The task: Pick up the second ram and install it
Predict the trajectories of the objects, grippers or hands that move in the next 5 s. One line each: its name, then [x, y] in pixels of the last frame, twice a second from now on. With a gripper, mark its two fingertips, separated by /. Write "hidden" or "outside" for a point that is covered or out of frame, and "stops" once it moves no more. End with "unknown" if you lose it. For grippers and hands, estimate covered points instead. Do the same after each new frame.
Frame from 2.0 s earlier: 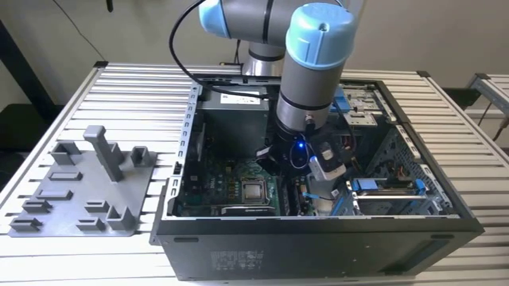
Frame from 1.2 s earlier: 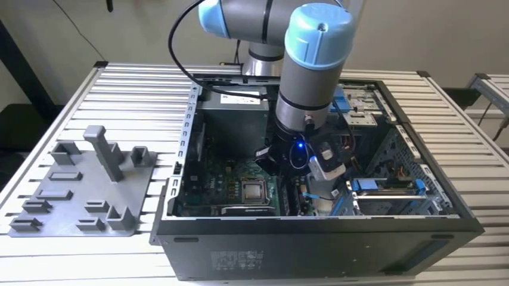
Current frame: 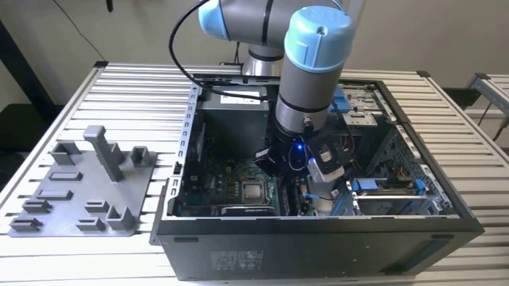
gripper: [286, 184]/[284, 184] [286, 184]/[284, 184] [286, 185]/[284, 185] [286, 185]/[284, 185] [288, 185]/[282, 185] [289, 179]/[283, 179] [290, 175]/[284, 175] stops

